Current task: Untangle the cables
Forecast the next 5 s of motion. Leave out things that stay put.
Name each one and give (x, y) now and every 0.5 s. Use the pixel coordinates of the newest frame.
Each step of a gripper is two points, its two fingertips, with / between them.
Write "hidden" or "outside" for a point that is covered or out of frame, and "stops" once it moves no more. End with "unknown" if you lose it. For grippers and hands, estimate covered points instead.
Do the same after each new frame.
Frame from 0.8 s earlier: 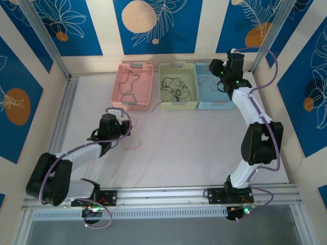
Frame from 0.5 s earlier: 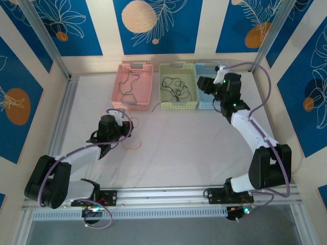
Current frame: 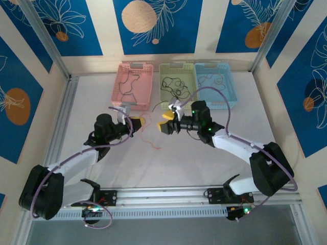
thin red cable: (147, 130) (150, 132) (154, 131) (179, 102) (209, 61) (217, 66) (218, 81) (217, 88) stops
robot's left gripper: (143, 119)/(143, 119) (146, 120)/(147, 120) (140, 117)/(147, 121) (114, 118)/(130, 119) (109, 120)/(126, 120) (108, 122)/(126, 121) (108, 123)/(126, 123) (108, 123)/(125, 123) (103, 121)/(122, 120) (96, 115)/(116, 116) (95, 117)/(113, 118)
robot's right gripper: (158, 123)/(163, 115) (145, 137)/(150, 121) (146, 123)/(146, 122) (175, 96)/(175, 96) (212, 44)/(213, 44) (218, 44)/(218, 44) (215, 60)/(220, 61) (213, 66)/(222, 69) (207, 80)/(218, 82) (212, 109)/(230, 111) (215, 115)/(231, 118)

